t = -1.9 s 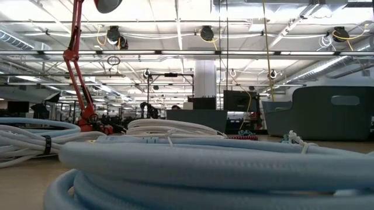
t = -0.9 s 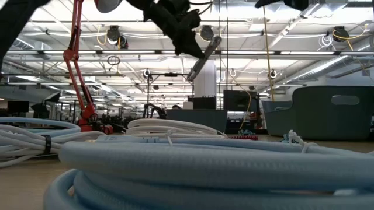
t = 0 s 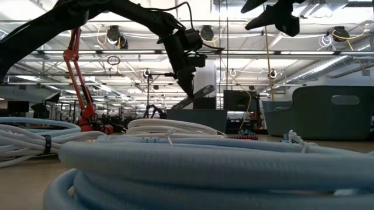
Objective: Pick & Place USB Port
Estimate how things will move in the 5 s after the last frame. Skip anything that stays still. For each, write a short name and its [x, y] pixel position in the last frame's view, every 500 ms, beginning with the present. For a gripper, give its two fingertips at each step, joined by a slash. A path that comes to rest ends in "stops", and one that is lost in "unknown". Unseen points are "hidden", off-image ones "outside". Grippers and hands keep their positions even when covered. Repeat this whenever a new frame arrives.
dark grey coiled cable: [193, 98] [195, 107] hidden hidden hidden hidden hidden hidden hidden hidden hidden
robot's left gripper: [195, 88]/[195, 88] [197, 99]/[197, 99] [198, 108]/[198, 108] [199, 110]/[199, 110] [204, 85]/[206, 86] [211, 36]/[213, 33] [201, 18]/[200, 11] outside outside outside [179, 5]/[179, 4]
robot's right gripper: [244, 12]/[248, 25] [241, 8]/[245, 22] [241, 8]/[245, 21] [240, 6]/[244, 20] [241, 6]/[244, 20] [243, 7]/[246, 20] [243, 7]/[246, 20] outside/[248, 14] outside outside outside

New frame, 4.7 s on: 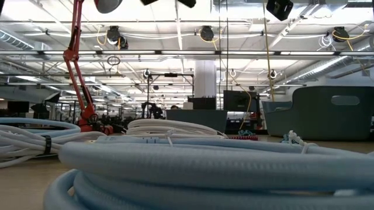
white coiled cable: [174, 131] [174, 131] [174, 131] [174, 131] [174, 131] [174, 131] [174, 131] [174, 131] [174, 131] [180, 129] [182, 90]
robot's left gripper: outside [157, 17]/[158, 16] [125, 47]/[126, 45] [121, 48]/[122, 47] [88, 58]/[88, 58] [83, 62]/[84, 60] [74, 63]/[73, 62] [61, 77]/[60, 76] [49, 83]/[47, 82] [43, 81]/[41, 81] [40, 81]/[38, 80]
robot's right gripper: outside outside/[259, 2] [253, 32]/[253, 44] [238, 60]/[238, 69] [244, 70]/[244, 79] [220, 68]/[222, 79] [196, 87]/[200, 94] [201, 108]/[206, 112] [192, 112]/[199, 116] [200, 143]/[206, 144] [203, 112]/[205, 113]

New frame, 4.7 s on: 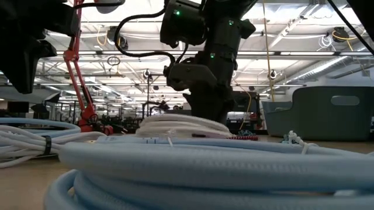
white coiled cable: [183, 128] [181, 65] [248, 48] [295, 76] [297, 99] hidden hidden hidden hidden hidden hidden
robot's left gripper: [39, 81]/[37, 80] [43, 80]/[41, 80] [44, 80]/[42, 80] [43, 80]/[41, 79] [35, 79]/[33, 79] [15, 79]/[12, 78] [5, 78]/[2, 77] [27, 79]/[25, 78] [39, 80]/[38, 80] [48, 74]/[43, 71] [72, 84]/[58, 77]
robot's right gripper: [206, 144]/[208, 144] [201, 74]/[202, 75] [264, 43]/[265, 43] [311, 63]/[312, 62] [312, 90]/[313, 90] [317, 98]/[319, 97] [310, 102]/[318, 98] [274, 82]/[282, 83] [232, 38]/[237, 43] [239, 20]/[243, 30] [316, 46]/[320, 54]

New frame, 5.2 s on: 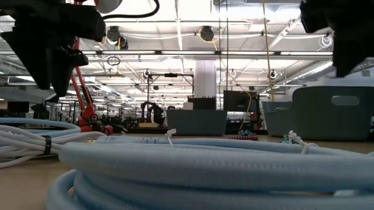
light blue coiled cable: [26, 131] [26, 131] [26, 131] [61, 110] [115, 85] [163, 56] [220, 43] [233, 42] [234, 41] [220, 37] [220, 30]
white cable bundle with black strap: [41, 146] [41, 146] [41, 146] [64, 124] [109, 96] [161, 64] [220, 47] [233, 45] [234, 45] [220, 41] [220, 34]
robot's left gripper: [74, 84]/[60, 76] [73, 108]/[57, 103] [67, 136]/[53, 137] [74, 124]/[73, 124] [111, 90]/[111, 89] [159, 66]/[159, 65] [213, 50]/[214, 49] [221, 47]/[222, 47] [217, 41]/[218, 40] [207, 31]/[207, 31] [198, 22]/[201, 21]
robot's right gripper: [333, 61]/[337, 71] [346, 61]/[350, 74] [338, 46]/[341, 62] [333, 43]/[334, 51] [318, 40]/[318, 40] outside outside [290, 2]/[292, 6] [251, 21]/[263, 33] [235, 27]/[245, 36] [243, 26]/[245, 27]

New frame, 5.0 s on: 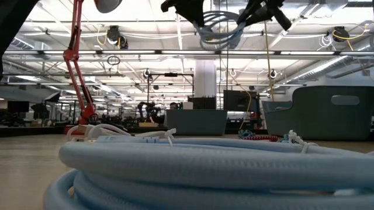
light blue coiled cable: [220, 30] [235, 23] [275, 44] [288, 81] [287, 98] [289, 104] [295, 108] [295, 113] stops
white cable bundle with black strap: [220, 34] [235, 26] [275, 46] [288, 83] [287, 101] hidden hidden hidden hidden hidden hidden
robot's left gripper: [198, 22]/[201, 21] [189, 10]/[191, 10] [162, 11]/[163, 11] [162, 9]/[163, 9] [159, 4]/[160, 4] [159, 1]/[159, 1] outside outside outside outside outside
robot's right gripper: [243, 26]/[245, 27] [250, 8]/[251, 9] [287, 31]/[289, 32] [302, 59]/[304, 59] [301, 80]/[303, 80] [310, 92]/[313, 92] [317, 87]/[320, 86] [316, 90]/[323, 90] [279, 76]/[285, 79] [243, 4]/[243, 11] [242, 8]/[243, 17]

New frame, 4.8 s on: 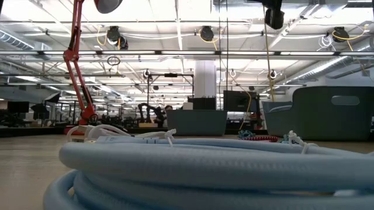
small teal cable bundle: [247, 135] [247, 135] [247, 135] [247, 135] [247, 135] [224, 134] [214, 135] [215, 135] [206, 134] [196, 134] hidden
robot's left gripper: outside outside outside outside [151, 3]/[151, 2] outside outside outside outside outside outside
robot's right gripper: outside [256, 77]/[261, 82] [248, 93]/[254, 97] [250, 107]/[262, 112] [241, 121]/[254, 126] [238, 136]/[246, 139] [221, 121]/[230, 126] [219, 121]/[230, 127] [207, 139]/[211, 142] [194, 123]/[194, 123] [181, 39]/[181, 39]

